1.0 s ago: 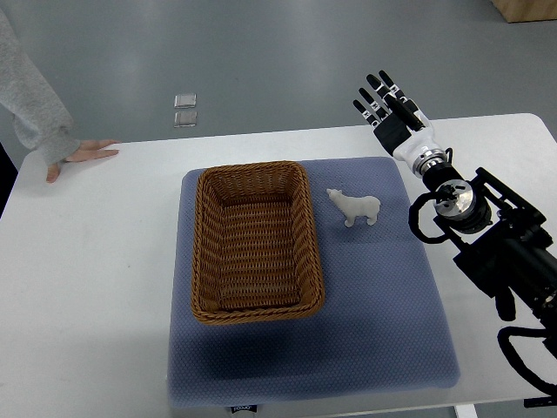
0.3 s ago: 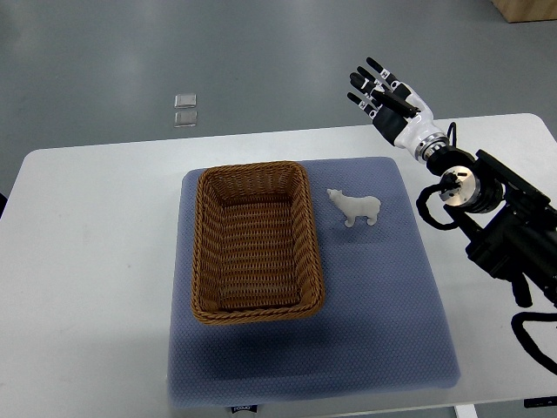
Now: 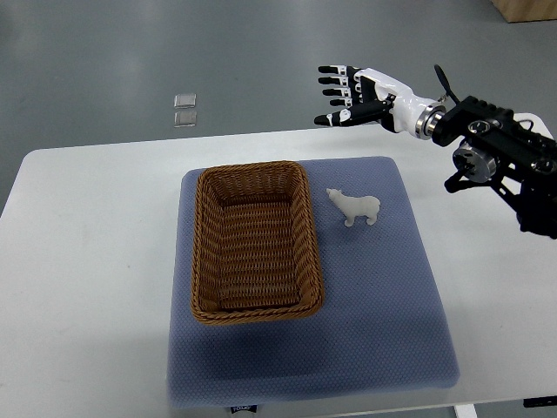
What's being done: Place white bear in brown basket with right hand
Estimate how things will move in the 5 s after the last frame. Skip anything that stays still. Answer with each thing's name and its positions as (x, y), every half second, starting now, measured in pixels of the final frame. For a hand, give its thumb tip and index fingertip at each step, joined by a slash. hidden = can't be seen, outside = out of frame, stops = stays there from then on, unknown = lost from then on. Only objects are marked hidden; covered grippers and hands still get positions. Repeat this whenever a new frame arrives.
white toy bear: (355, 207) (355, 207) (355, 207) (355, 207) (355, 203) (356, 165) (341, 98) (286, 145) (247, 186) (265, 200) (263, 209)
black and white robot hand: (317, 120)/(320, 69) (357, 161)/(319, 117) (353, 197)/(322, 155) (360, 219)/(333, 178) (359, 218)/(341, 185) (359, 181)/(344, 146) (345, 117)/(328, 75) (292, 163)/(273, 124) (253, 203)/(234, 167) (271, 217)/(254, 183) (269, 225)/(251, 189)

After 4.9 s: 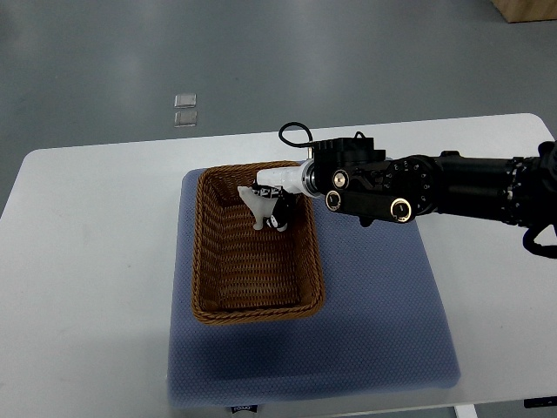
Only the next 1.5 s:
black and white robot hand: (272, 225)/(255, 190) (257, 226)/(233, 184) (299, 170)/(291, 141) (340, 113)/(350, 98)

